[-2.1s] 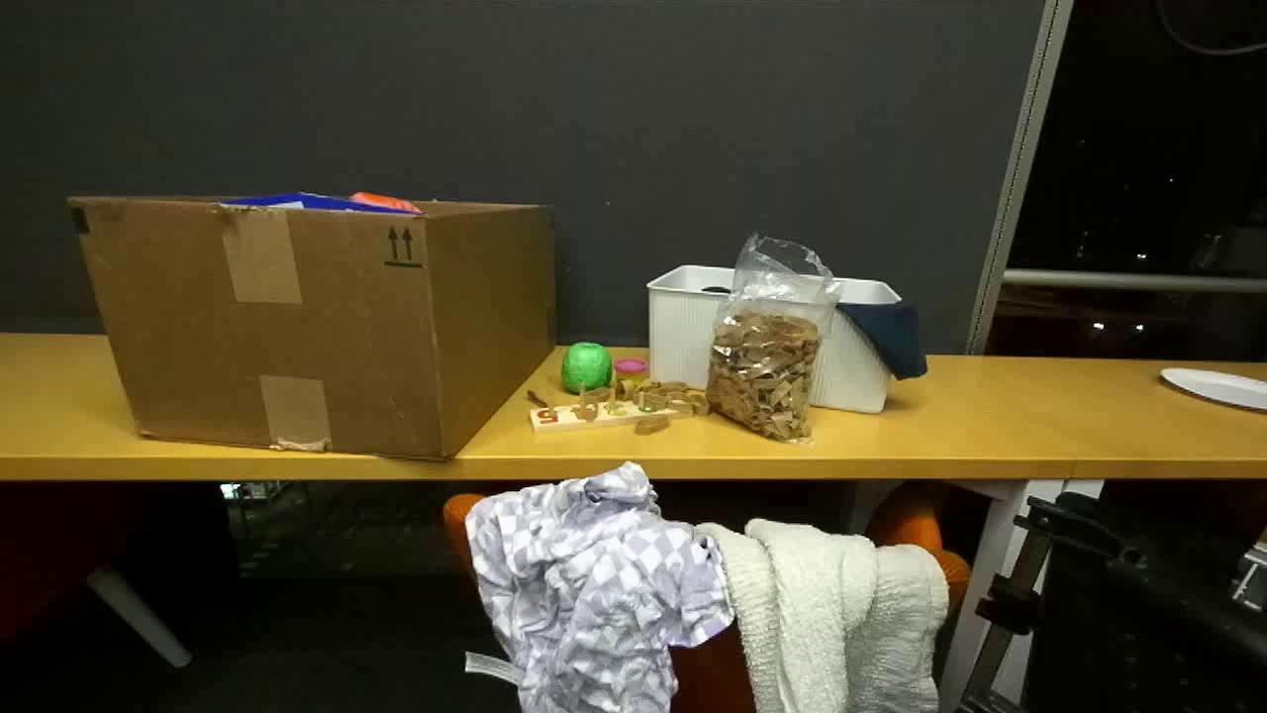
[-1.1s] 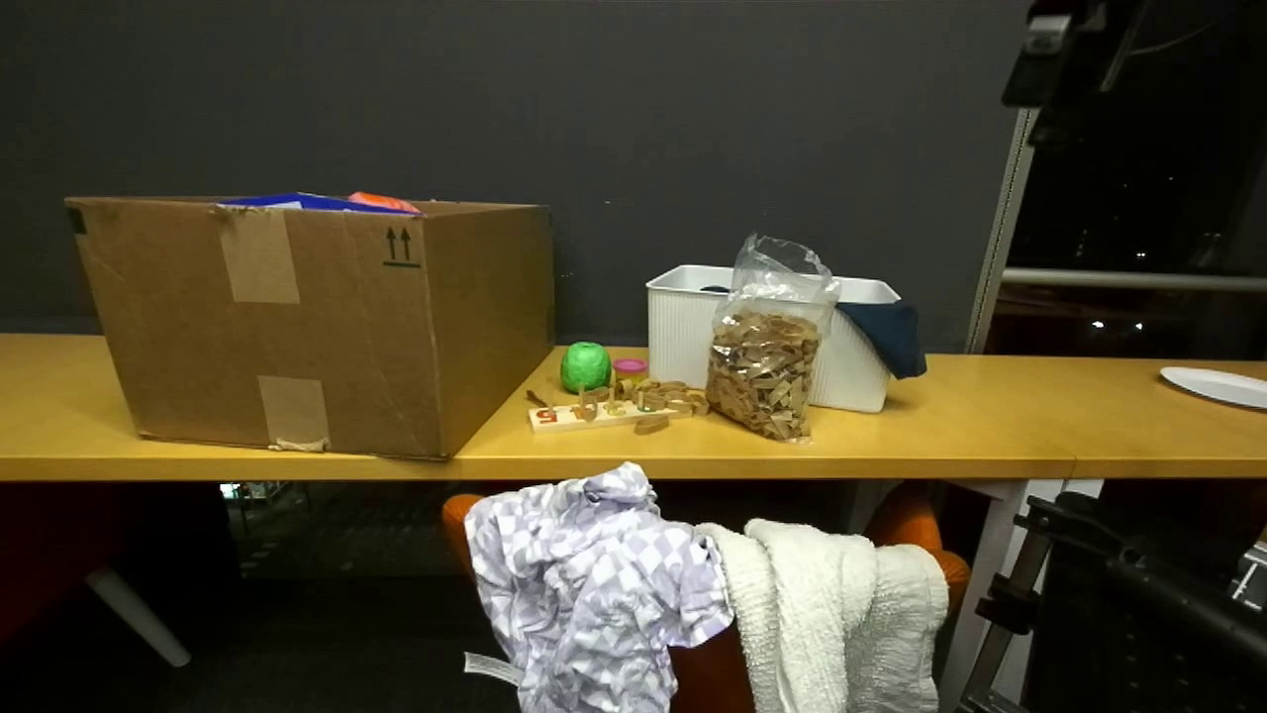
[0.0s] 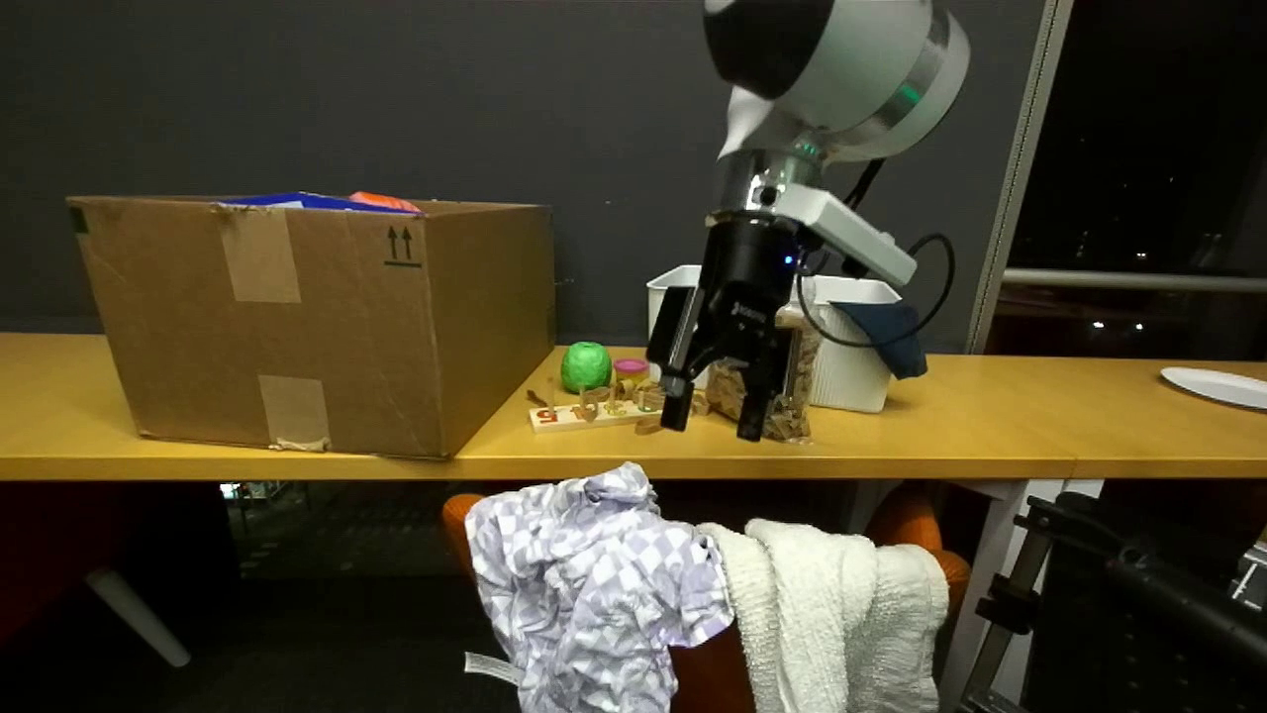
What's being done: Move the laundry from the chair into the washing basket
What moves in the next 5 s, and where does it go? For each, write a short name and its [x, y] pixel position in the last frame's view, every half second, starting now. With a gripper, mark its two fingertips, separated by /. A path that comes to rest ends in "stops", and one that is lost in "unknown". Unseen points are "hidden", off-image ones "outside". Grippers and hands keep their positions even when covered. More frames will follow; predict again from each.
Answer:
purple checkered garment: [594, 584] [594, 584] [594, 586] [592, 584] [592, 582] [613, 538] [701, 407] [851, 271] [980, 208] [1028, 168] [876, 143]
gripper: [746, 438]/[677, 430] [721, 512]/[645, 506] [718, 537]/[637, 532] [684, 539]/[642, 538] [660, 529]/[658, 529] [674, 406]/[671, 405] [750, 221]/[748, 220] [896, 95]/[895, 94] [1057, 34]/[1055, 34] outside outside

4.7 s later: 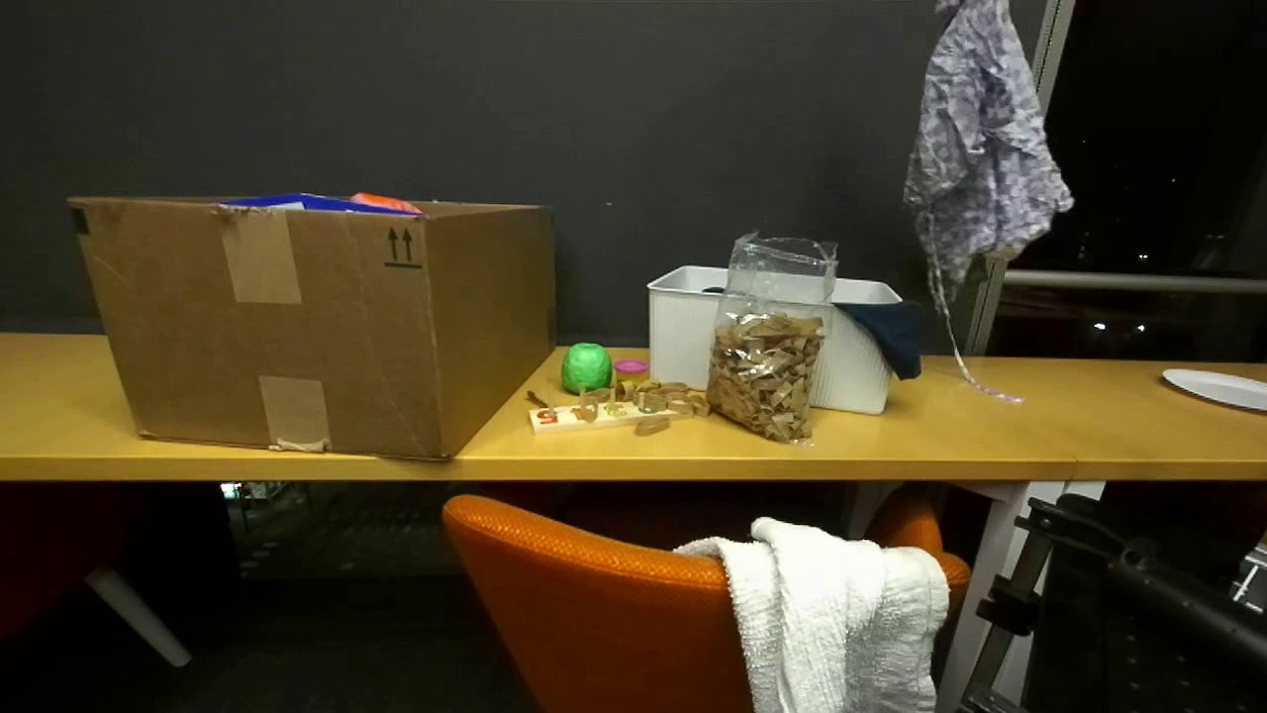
purple checkered garment: [982, 143] [793, 148] [756, 226] [818, 226] [867, 230] [787, 311] [779, 317] stops
gripper: outside outside [799, 112]/[798, 112] [862, 98]/[861, 98] [868, 126]/[867, 126] [808, 163]/[800, 165] [850, 141]/[819, 146] [910, 79]/[874, 74] [987, 54]/[949, 6] [982, 230]/[921, 205] [884, 382]/[817, 373]

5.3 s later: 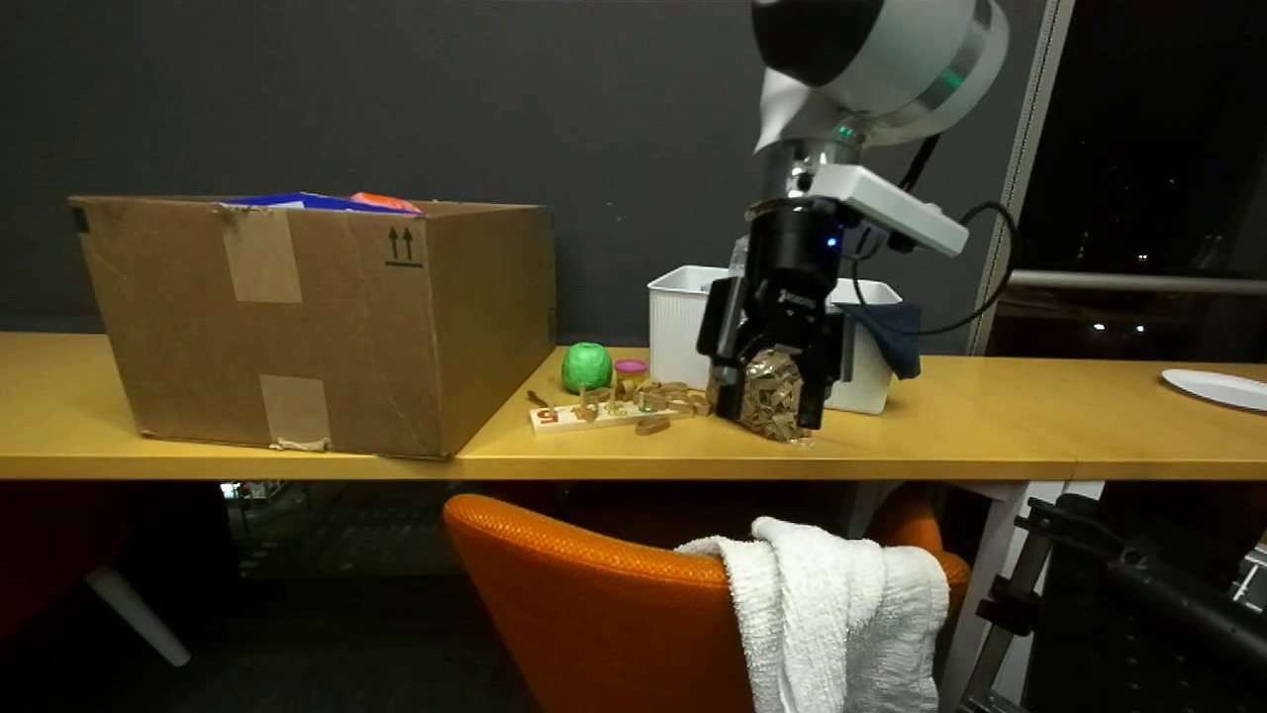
white towel: [831, 614] [831, 614] [831, 612] [829, 604] [827, 590] [824, 577] [929, 510] [1088, 416] [1200, 329] [1083, 195] [941, 178]
gripper: [803, 428]/[730, 421] [716, 543]/[626, 548] [761, 536]/[671, 545] [810, 532]/[729, 549] [784, 556]/[747, 565] [807, 524]/[793, 526] [872, 357]/[858, 359] [1115, 312]/[1100, 316] [1220, 249]/[1203, 251] [1125, 114]/[1111, 114] [968, 96]/[958, 95]

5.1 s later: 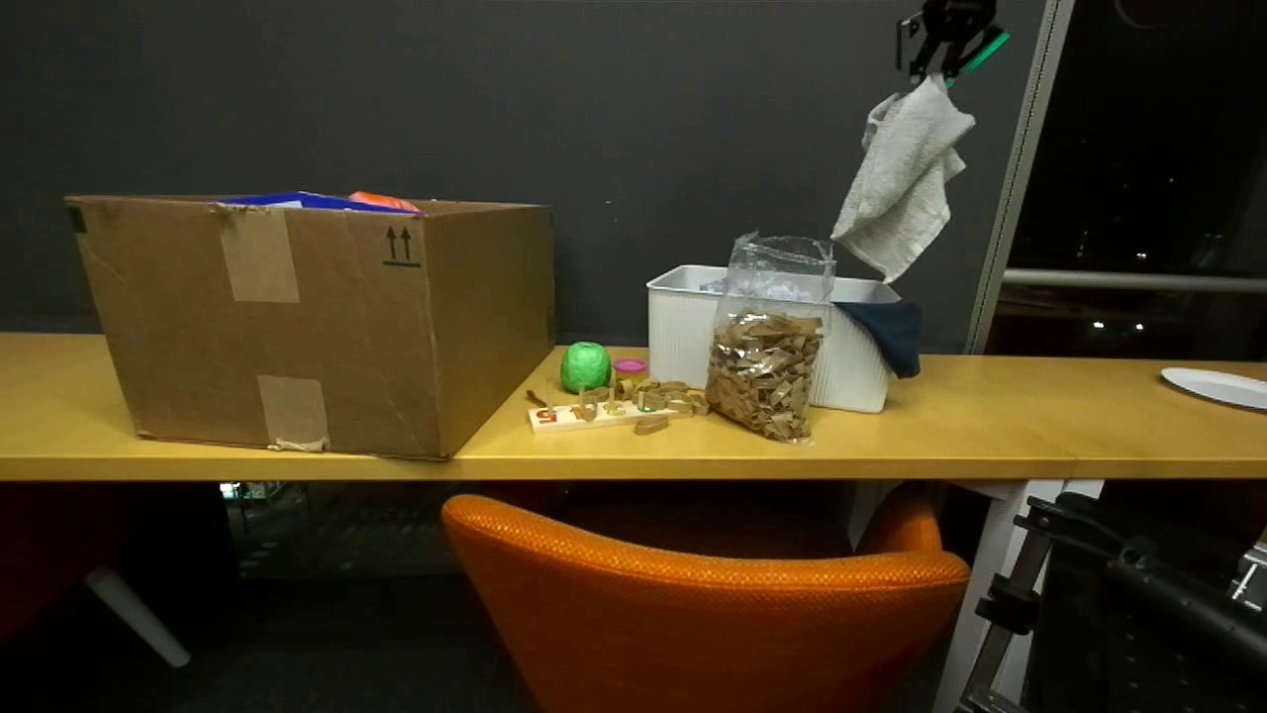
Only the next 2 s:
white towel: [903, 176] [858, 225] [814, 274] [796, 293] [796, 293]
gripper: [932, 105]/[921, 104] [828, 195]/[819, 194] [832, 221]/[799, 219] [903, 132]/[839, 130] [911, 77]/[838, 73]

